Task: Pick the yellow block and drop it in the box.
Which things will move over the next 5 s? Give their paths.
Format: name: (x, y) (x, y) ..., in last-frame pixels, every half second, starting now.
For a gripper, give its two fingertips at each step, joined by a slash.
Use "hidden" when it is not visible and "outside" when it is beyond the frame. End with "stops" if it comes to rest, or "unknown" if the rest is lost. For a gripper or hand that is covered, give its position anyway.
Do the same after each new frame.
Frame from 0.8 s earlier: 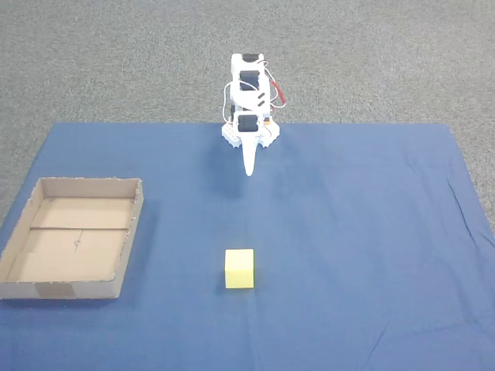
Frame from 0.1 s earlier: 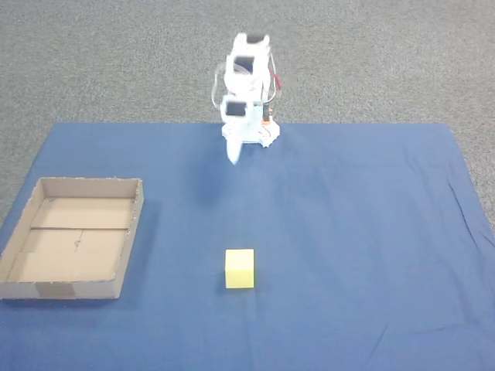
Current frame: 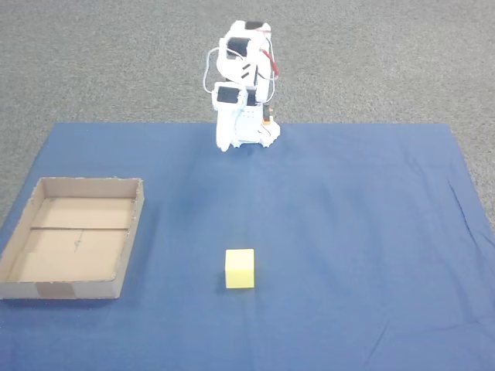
yellow block: (239, 268) (239, 268) (239, 270) (238, 267) (241, 209) (175, 217) (109, 226) (43, 234) stops
white robot gripper: (224, 151)/(225, 148) (244, 247)/(242, 238) (240, 273)/(239, 264) (237, 267)/(237, 263) (237, 204)/(239, 207) (185, 195)/(192, 198) (133, 185)/(144, 189) (80, 176)/(97, 179) (247, 170)/(247, 167) (248, 173)/(248, 170) (248, 175)/(248, 172)

